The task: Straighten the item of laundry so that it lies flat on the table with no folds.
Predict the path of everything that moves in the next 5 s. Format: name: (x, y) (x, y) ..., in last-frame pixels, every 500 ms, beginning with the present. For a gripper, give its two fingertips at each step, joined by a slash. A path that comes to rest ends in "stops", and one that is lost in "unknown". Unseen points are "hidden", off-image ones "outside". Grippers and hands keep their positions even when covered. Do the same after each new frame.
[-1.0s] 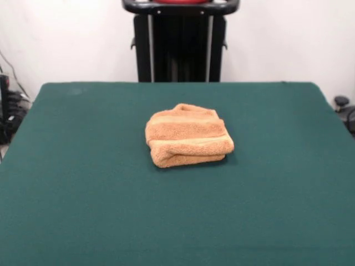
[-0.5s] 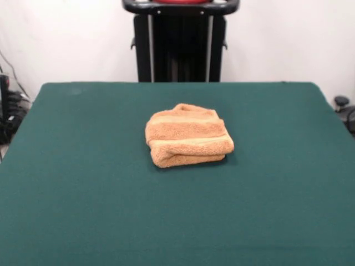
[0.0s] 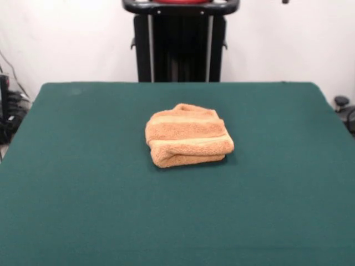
gripper: (288, 0)/outside (278, 27)/(269, 25) (260, 44)/(253, 42) (232, 44)/(225, 40) (239, 44)/(233, 39) (254, 46)/(247, 39) (229, 51)/(222, 44) (226, 52)/(220, 44) (245, 45)/(238, 37) (248, 52)/(241, 43) (246, 61)/(240, 51)

